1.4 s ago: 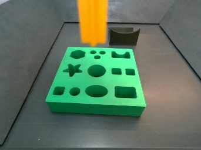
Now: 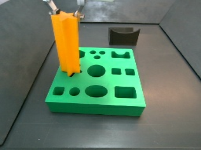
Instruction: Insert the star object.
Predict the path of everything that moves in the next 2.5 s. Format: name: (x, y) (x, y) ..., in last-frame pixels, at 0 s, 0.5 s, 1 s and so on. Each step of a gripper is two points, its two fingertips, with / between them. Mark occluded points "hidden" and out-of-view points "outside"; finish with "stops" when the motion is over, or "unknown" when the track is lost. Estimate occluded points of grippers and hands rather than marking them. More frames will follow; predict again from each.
orange star peg: (67, 44) (66, 44) (65, 44) (66, 44) (66, 44) (67, 52)
green shape-hole board: (96, 82) (96, 83) (95, 83) (95, 83) (95, 82) (92, 83)
robot gripper: (58, 17)/(76, 19) (57, 17)/(75, 19) (56, 17)/(74, 19) (56, 18)/(75, 19) (56, 18)/(74, 20) (58, 34)/(75, 36)

